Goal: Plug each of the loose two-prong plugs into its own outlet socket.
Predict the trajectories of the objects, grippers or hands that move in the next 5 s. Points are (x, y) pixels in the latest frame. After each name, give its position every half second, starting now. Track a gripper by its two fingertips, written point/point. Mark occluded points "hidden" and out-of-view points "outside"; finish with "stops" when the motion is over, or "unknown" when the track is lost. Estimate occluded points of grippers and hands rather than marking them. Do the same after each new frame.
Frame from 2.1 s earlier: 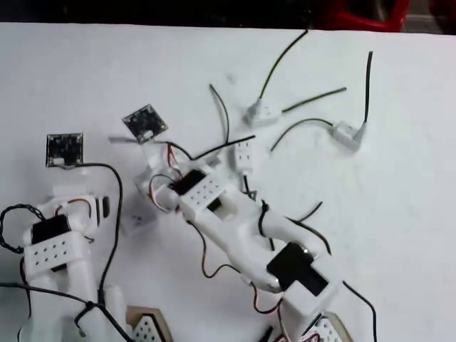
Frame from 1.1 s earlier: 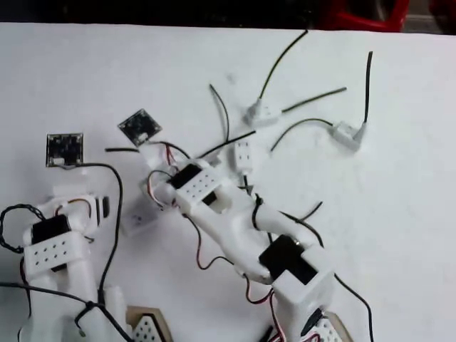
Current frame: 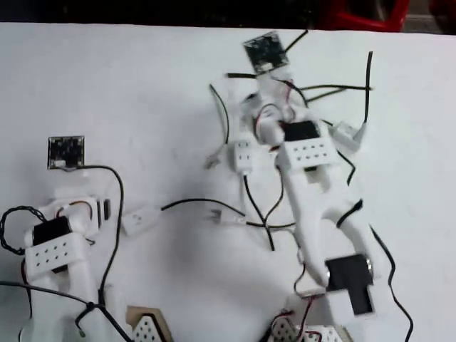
white joined plug and socket with black cords: hidden (262, 114) (261, 110) (258, 105) (256, 100) stops
right gripper: (255, 112)/(269, 107) (289, 114)/(303, 111) (269, 117)/(294, 110) (238, 141)/(262, 133) (212, 160)/(237, 153) (211, 161)/(235, 154) (209, 163)/(233, 155) (209, 165)/(230, 157) (214, 170)/(228, 166) (212, 166)/(225, 162) (211, 168)/(224, 163)

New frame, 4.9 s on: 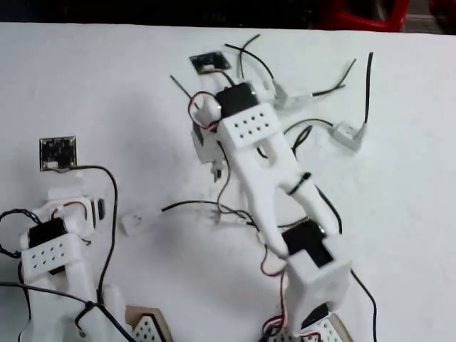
white two-prong plug with black cord: (215, 161) (220, 184) (218, 222) (219, 229) (219, 234) stops
right gripper: (210, 163)/(223, 159) (214, 186)/(227, 181) (211, 224)/(223, 216) (212, 234)/(225, 226) (214, 243)/(226, 234) (214, 244)/(226, 236) (215, 245)/(227, 236) (215, 245)/(227, 237) (215, 246)/(227, 237) (216, 247)/(229, 239) (218, 249)/(230, 240)

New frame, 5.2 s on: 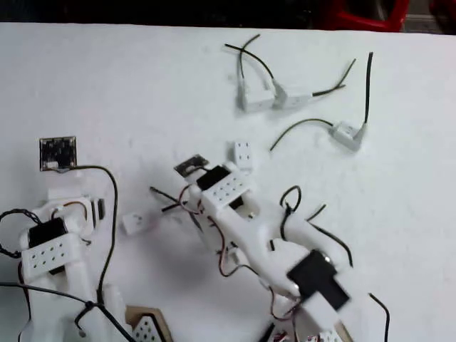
white two-prong plug with black cord: (220, 237) hidden (208, 176) (202, 184) (196, 193) (193, 198) (197, 202) (251, 161) (293, 136) (319, 130) (335, 127)
left gripper: (78, 209)/(88, 208) (66, 191)/(76, 189) (80, 160)/(98, 158) (110, 158)/(140, 162) (140, 156)/(182, 166) (150, 158)/(193, 171) (158, 158)/(200, 176) (156, 156)/(196, 174) (175, 155)/(211, 172) (210, 154)/(240, 170) (230, 152)/(253, 165)
right gripper: (219, 249)/(231, 241) (216, 221)/(229, 212) (200, 174)/(215, 168) (194, 184)/(209, 179) (189, 194)/(202, 189) (186, 201)/(199, 195) (186, 203)/(201, 197) (243, 160)/(258, 155) (286, 133)/(302, 133) (312, 124)/(327, 131) (328, 118)/(342, 129)

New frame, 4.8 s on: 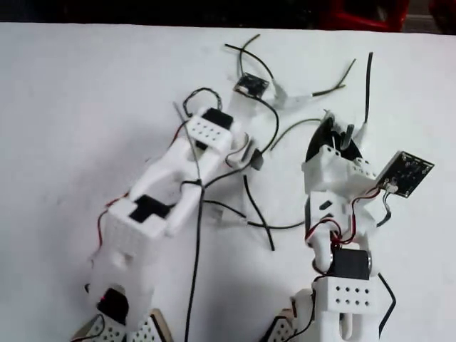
white two-prong plug with black cord: (335, 127) (335, 127) (335, 127) (333, 127) (315, 130) (271, 139) (246, 146) (234, 147) (225, 149) (226, 152) (225, 153)
white outlet socket with black cord: (243, 157) (238, 155) hidden (214, 163) stops
left gripper: (232, 154)/(258, 169) (227, 151)/(247, 164) (216, 156)/(237, 172) (201, 156)/(221, 171) (174, 141)/(199, 153) (104, 124)/(130, 135) (93, 140)/(117, 147) (93, 166)/(113, 170) (93, 186)/(110, 188) (94, 185)/(108, 186) (94, 184)/(108, 185)
right gripper: (328, 118)/(342, 129) (328, 118)/(342, 129) (328, 118)/(342, 129) (326, 118)/(340, 129) (308, 122)/(324, 130) (262, 138)/(279, 137) (238, 143)/(254, 140) (227, 146)/(242, 142) (219, 151)/(233, 145) (220, 154)/(234, 149) (218, 156)/(232, 150)

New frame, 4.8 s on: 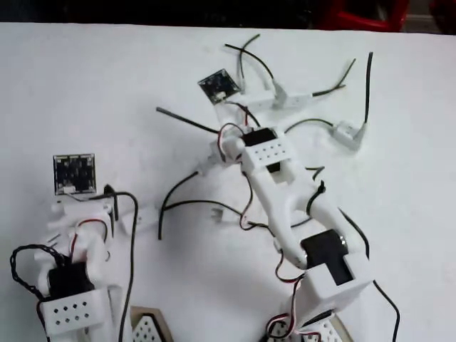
white two-prong plug with black cord: (225, 152) (224, 153) (225, 155) (230, 151) (276, 108) (285, 109) hidden hidden (286, 111) stops
white outlet socket with black cord: (213, 163) (213, 163) (214, 164) (218, 158) (260, 111) (273, 116) stops
left gripper: (94, 184)/(108, 185) (94, 184)/(108, 185) (95, 185)/(108, 186) (95, 185)/(109, 187) (95, 185)/(108, 187) (94, 186)/(114, 188) (91, 187)/(121, 190) stops
right gripper: (219, 155)/(233, 150) (217, 156)/(232, 150) (218, 158)/(232, 151) (224, 154)/(237, 148) (270, 109)/(286, 108) (273, 115)/(294, 114) (259, 146)/(285, 142) (259, 193)/(285, 189) (276, 228)/(302, 226) (287, 224)/(306, 225) (295, 214)/(306, 215)

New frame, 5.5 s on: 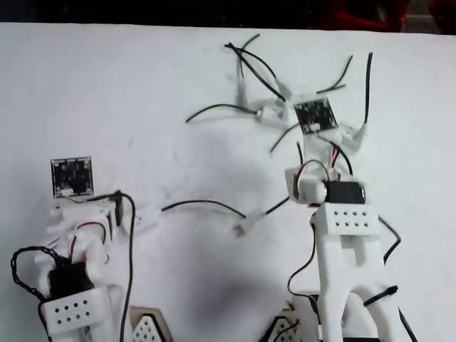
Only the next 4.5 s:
white two-prong plug with black cord: (249, 224) (270, 193) (270, 187) (268, 187) (265, 187) (264, 187) (265, 192) (269, 203) (273, 207) (274, 203)
right gripper: (298, 191)/(304, 190) (296, 156)/(303, 154) (292, 155)/(301, 152) (271, 178)/(292, 177) (264, 185)/(285, 185) (259, 187)/(280, 186) (258, 192)/(277, 192) (263, 201)/(278, 200) (266, 206)/(281, 203) (266, 202)/(281, 199)

